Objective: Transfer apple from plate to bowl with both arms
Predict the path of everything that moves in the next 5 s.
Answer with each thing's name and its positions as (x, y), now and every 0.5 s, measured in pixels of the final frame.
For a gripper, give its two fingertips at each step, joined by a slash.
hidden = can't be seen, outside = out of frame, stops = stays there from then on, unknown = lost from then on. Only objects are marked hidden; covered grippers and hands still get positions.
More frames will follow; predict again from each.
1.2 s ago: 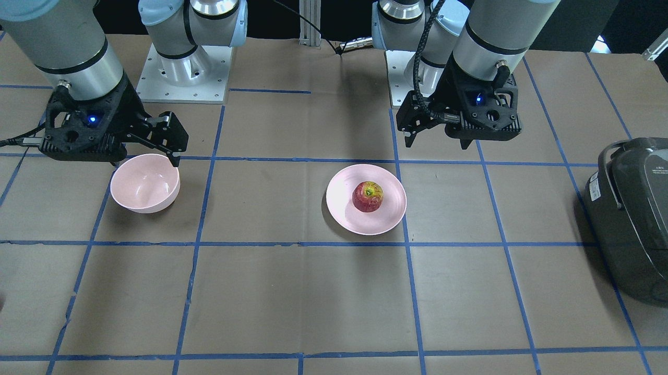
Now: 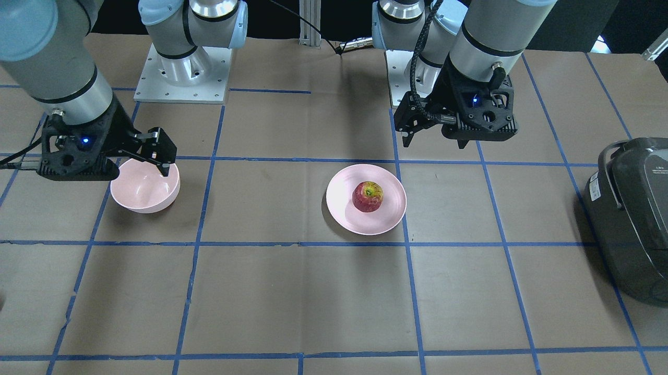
pink bowl: (145, 183) (145, 183) (145, 183) (145, 183) (148, 183) (153, 185) (170, 191) (224, 203) (249, 209) stops
robot's left gripper: (458, 145)/(408, 143) (457, 145)/(407, 144) (456, 145)/(406, 144) (456, 145)/(406, 144) (443, 159)/(398, 158) (423, 180)/(383, 180) (397, 188)/(361, 188) (387, 197)/(352, 196) (383, 202)/(350, 200) (376, 204)/(348, 203) (331, 195)/(299, 199)
robot's right gripper: (169, 171)/(117, 171) (132, 183)/(84, 183) (128, 188)/(86, 187) (139, 185)/(100, 185) (135, 183)/(107, 183) (127, 184)/(125, 184) (157, 195)/(155, 194) (213, 207)/(211, 207) (231, 210)/(211, 210) (183, 198)/(139, 194) (141, 168)/(91, 161)

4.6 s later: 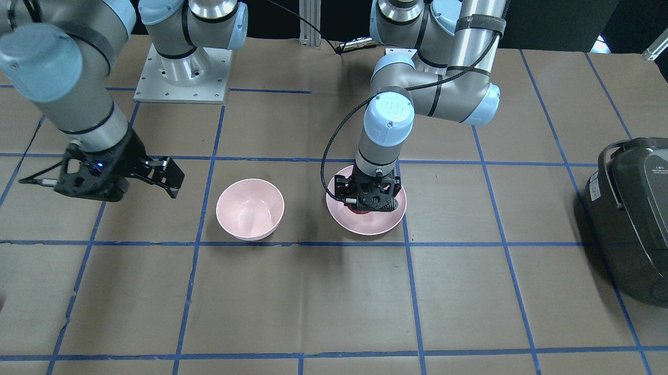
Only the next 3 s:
red apple: (363, 199) hidden hidden hidden (250, 215) stops
robot's left gripper: (373, 204)/(345, 203) (321, 194)/(289, 200) (276, 204)/(245, 212) (269, 209)/(240, 216) (273, 200)/(234, 207) (349, 175)/(304, 178) (449, 136)/(400, 136)
robot's right gripper: (172, 193)/(127, 188) (139, 167)/(88, 159) (132, 164)/(80, 156) (108, 165)/(52, 151) (107, 165)/(51, 151) (149, 165)/(97, 158) (180, 160)/(128, 158)

